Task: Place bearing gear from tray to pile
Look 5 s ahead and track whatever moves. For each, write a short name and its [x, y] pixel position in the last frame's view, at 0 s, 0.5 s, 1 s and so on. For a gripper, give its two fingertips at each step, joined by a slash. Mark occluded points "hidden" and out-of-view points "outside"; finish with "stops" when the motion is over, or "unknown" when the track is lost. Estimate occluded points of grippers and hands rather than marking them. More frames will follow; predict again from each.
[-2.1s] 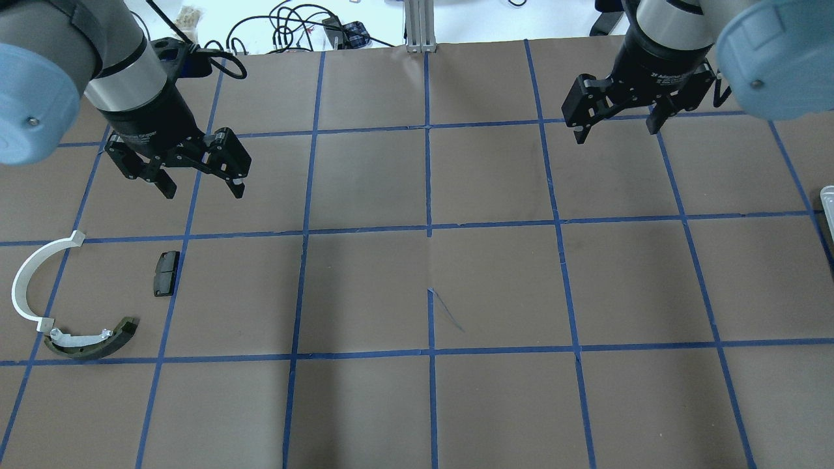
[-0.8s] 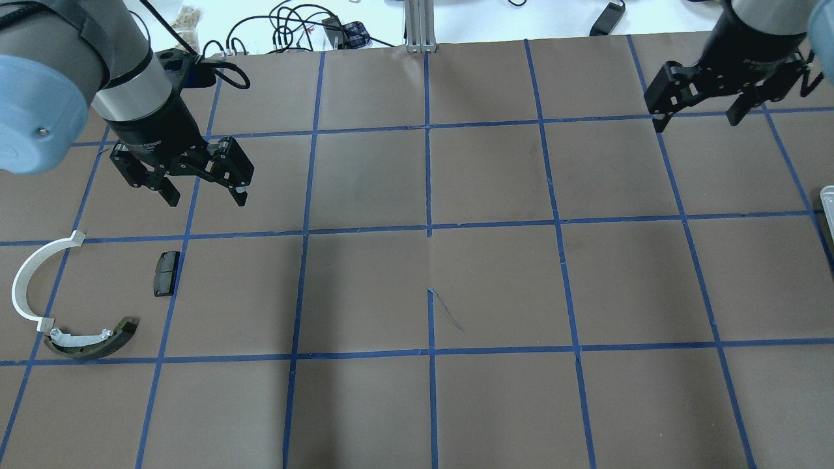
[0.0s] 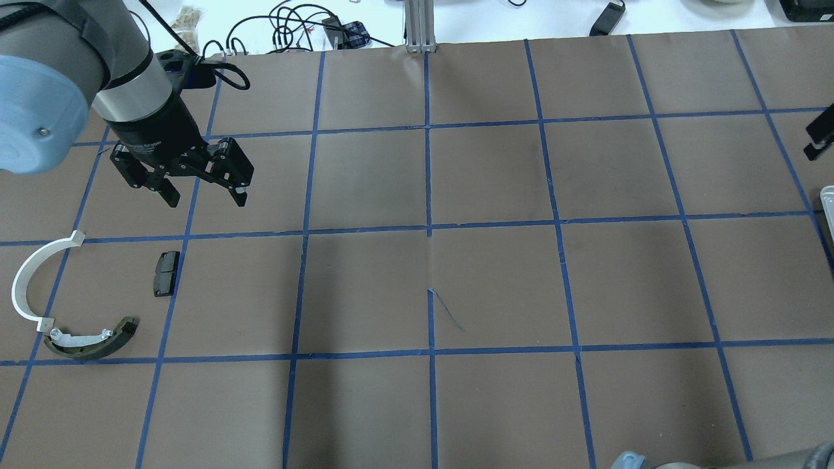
small black bearing gear: hidden hidden hidden hidden hidden hidden hidden hidden hidden [431, 255] [416, 264]
robot's right gripper: [811, 152]/outside outside outside outside outside outside [783, 187]/[791, 185] [609, 197]/[617, 196] [474, 227]/[482, 226] [424, 257]/[432, 257] [409, 255]/[441, 255]

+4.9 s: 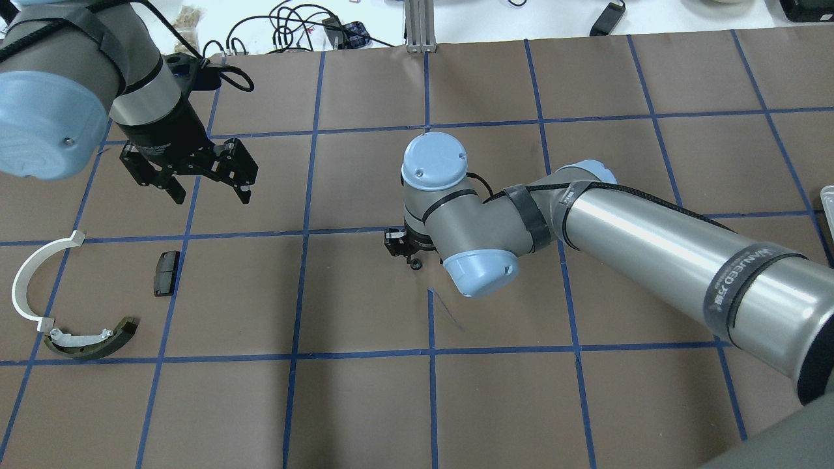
small black bearing gear: [416, 264] [416, 264] [416, 264] [416, 264] [416, 264] [416, 264] [416, 264] [416, 264] [394, 244] [310, 206] [173, 206]
robot's left gripper: [186, 200]/[246, 199] [190, 196]/[249, 195] [244, 198]/[301, 201] [325, 211]/[377, 214] [371, 234]/[418, 235] [390, 247]/[433, 251] [399, 258]/[428, 261] [406, 264]/[420, 266] [402, 249]/[413, 251] [313, 202]/[325, 203] [169, 202]/[181, 202]
robot's right gripper: [410, 258]/[439, 259] [454, 215]/[504, 211] [608, 171]/[660, 163] [769, 177]/[823, 165] outside outside outside outside outside outside [722, 177]/[735, 174]

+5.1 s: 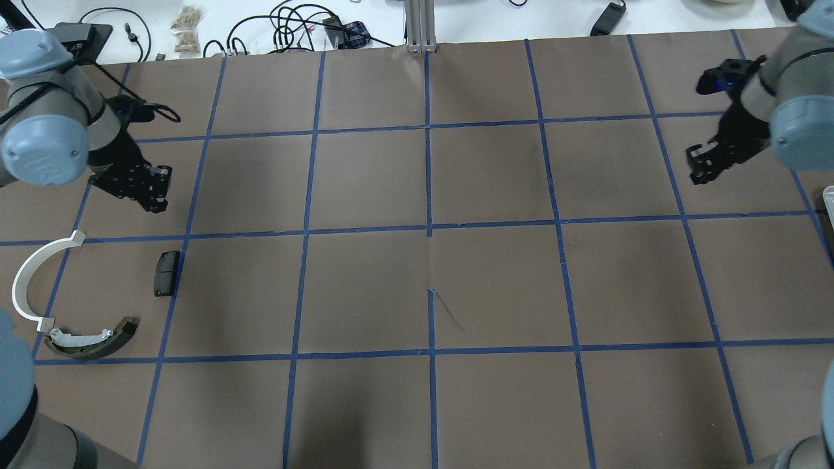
small black bearing gear: [155, 208] [119, 252] [122, 266] [130, 277] [132, 280] [132, 280] [132, 280] [132, 280] hidden hidden hidden
small black bearing gear: [700, 180] [533, 204] [473, 231] [424, 259] [410, 267] stops
robot's left gripper: [156, 207]/[168, 207] [113, 254]/[124, 253] [119, 273]/[130, 272] [116, 275]/[132, 273] [103, 249]/[147, 246] [187, 197]/[232, 200] [297, 207]/[343, 211] [357, 232]/[404, 237] [378, 251]/[425, 254] [380, 263]/[425, 266] [393, 268]/[416, 270]
robot's right gripper: [699, 178]/[711, 175] [525, 202]/[537, 200] [426, 250]/[439, 249] [404, 258]/[422, 257] [434, 208]/[483, 206] [534, 143]/[598, 141] [574, 133]/[652, 130] [584, 146]/[662, 140] [583, 148]/[657, 142] [582, 140]/[654, 135] [590, 140]/[663, 133]

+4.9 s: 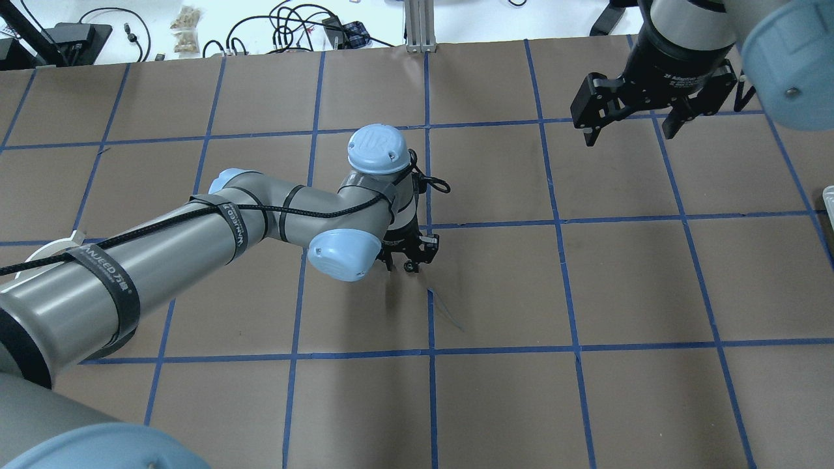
small black bearing gear: [410, 267] [399, 252] [332, 221] [231, 214] [129, 235] [98, 258] [111, 273] [115, 276] stops
robot's left gripper: [390, 268]/[419, 269] [399, 263]/[410, 264] [343, 224]/[355, 224] [209, 205]/[221, 206] [99, 231]/[111, 231] [97, 264]/[108, 263] [111, 277]/[121, 276] [110, 279]/[122, 278] [92, 270]/[127, 269] [92, 216]/[137, 216] [144, 159]/[196, 162]

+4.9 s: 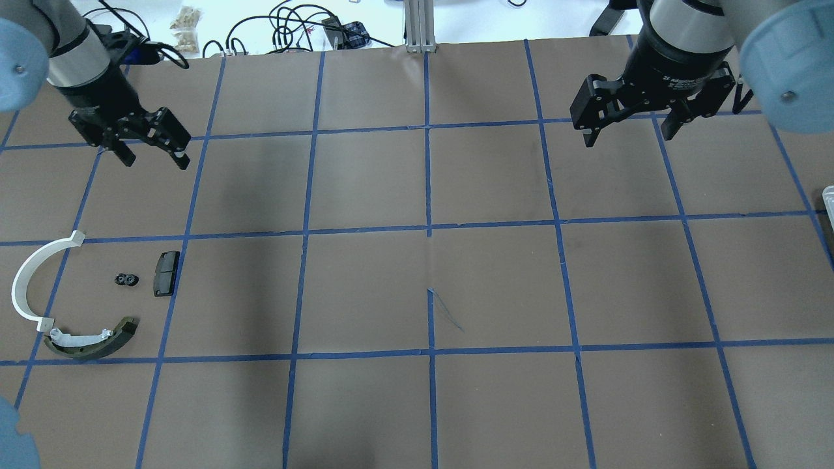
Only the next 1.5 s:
robot's left gripper: [135, 164]/[185, 166] [177, 152]/[235, 157] [180, 160]/[241, 167] [179, 189]/[242, 195]
robot's right gripper: [589, 141]/[662, 135] [589, 141]/[662, 134] [590, 127]/[662, 119] [589, 100]/[660, 92]

